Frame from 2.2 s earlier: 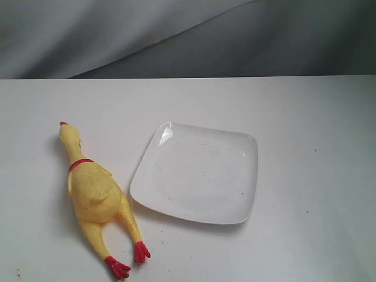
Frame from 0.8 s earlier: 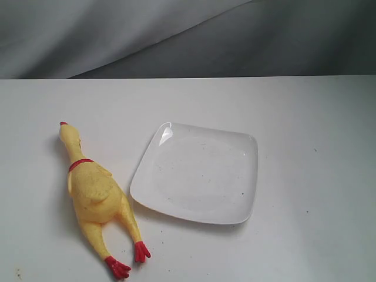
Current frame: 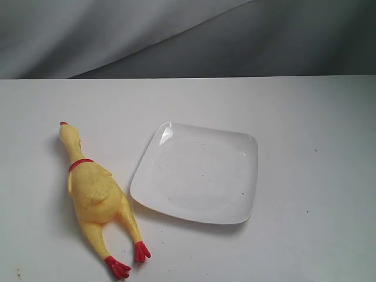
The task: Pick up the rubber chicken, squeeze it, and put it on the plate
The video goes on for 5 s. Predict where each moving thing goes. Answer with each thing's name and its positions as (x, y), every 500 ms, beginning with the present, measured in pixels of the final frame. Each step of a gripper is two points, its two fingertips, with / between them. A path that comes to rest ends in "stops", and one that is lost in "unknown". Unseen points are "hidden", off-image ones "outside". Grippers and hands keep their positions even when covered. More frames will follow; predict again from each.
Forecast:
yellow rubber chicken: (96, 198) (96, 198) (96, 198) (95, 198) (94, 197) (86, 205) (93, 194) (149, 141) (189, 122) (179, 142) (172, 132)
robot's right gripper: outside (234, 117)/(234, 117) (142, 213)/(159, 188) (114, 236)/(135, 208) (106, 233)/(125, 209) (119, 234)/(135, 212) (118, 194)/(123, 187) (211, 104)/(215, 95) (301, 126)/(306, 115) (267, 120)/(273, 110) (264, 110)/(269, 101)

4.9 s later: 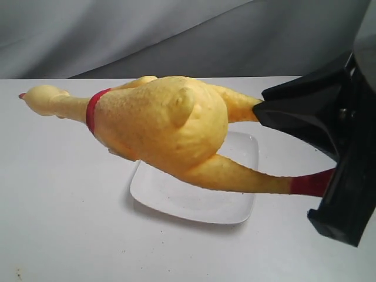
yellow rubber chicken: (172, 131) (173, 135) (173, 139) (172, 139) (169, 133) (165, 129) (161, 126) (161, 122) (164, 122) (165, 120) (161, 116)
robot's left gripper: outside outside (4, 237)/(23, 266) outside/(34, 257) (76, 96)/(95, 181) (93, 102)/(106, 205) (93, 88)/(111, 185) (124, 87)/(135, 177) (131, 106)/(138, 138) (127, 98)/(137, 138) (123, 69)/(151, 155)
robot's right gripper: (264, 110)/(269, 100) (272, 97)/(279, 92) (247, 125)/(250, 121) (242, 126)/(245, 123) (239, 121)/(242, 118) (239, 121)/(242, 118) (235, 118)/(238, 116) stops

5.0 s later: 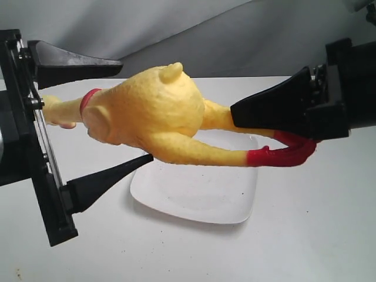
yellow rubber chicken: (161, 116) (164, 120) (164, 118) (164, 121) (163, 125) (173, 114) (187, 100) (200, 86) (200, 117) (203, 146) (216, 162)
white square plate: (197, 173) (197, 173) (197, 173) (197, 173) (197, 173) (197, 173) (197, 173) (197, 173) (197, 173) (197, 173) (207, 177)
robot's left gripper: (123, 69)/(151, 155) (130, 101)/(143, 146) (121, 89)/(140, 148) (120, 87)/(141, 149) (118, 79)/(143, 156) (124, 99)/(138, 137) (122, 94)/(140, 142) (49, 6)/(114, 126) outside outside outside
robot's right gripper: (233, 117)/(236, 115) (233, 116)/(236, 113) (232, 114)/(235, 112) (233, 116)/(235, 114) (233, 116)/(236, 114) (233, 117)/(236, 114) (233, 117)/(236, 114) (253, 90)/(257, 88) (241, 112)/(244, 109) (245, 144)/(248, 142) (258, 163)/(277, 153)

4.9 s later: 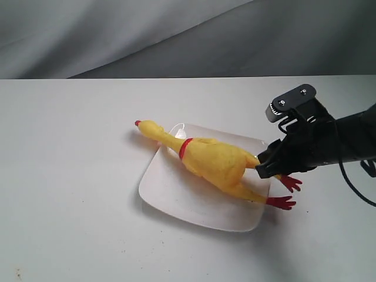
robot's right gripper: (261, 161)/(274, 153) (297, 76)/(297, 75) outside outside outside outside outside outside outside outside outside

